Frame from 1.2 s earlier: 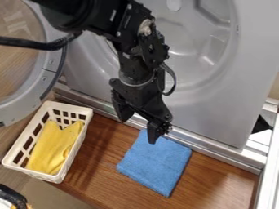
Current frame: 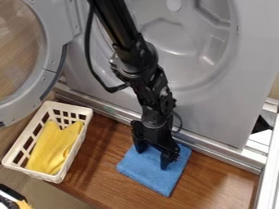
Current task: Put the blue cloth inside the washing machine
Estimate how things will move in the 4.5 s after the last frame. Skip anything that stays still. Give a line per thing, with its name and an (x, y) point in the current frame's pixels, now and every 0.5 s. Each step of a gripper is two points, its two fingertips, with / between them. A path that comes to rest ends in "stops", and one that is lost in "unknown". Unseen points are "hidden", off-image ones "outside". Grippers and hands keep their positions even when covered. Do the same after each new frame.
blue cloth: (155, 161) (155, 165) (148, 165) (149, 138) (156, 91) (160, 73) (167, 68) (166, 69) (166, 71) (166, 72)
black robot gripper: (140, 152)/(164, 169) (147, 158)/(160, 169) (143, 159)/(151, 166) (145, 131)/(152, 137) (152, 85)/(158, 90) (156, 65)/(162, 69) (161, 67)/(168, 72) (155, 64)/(168, 71) (149, 61)/(168, 71) (145, 58)/(168, 71)

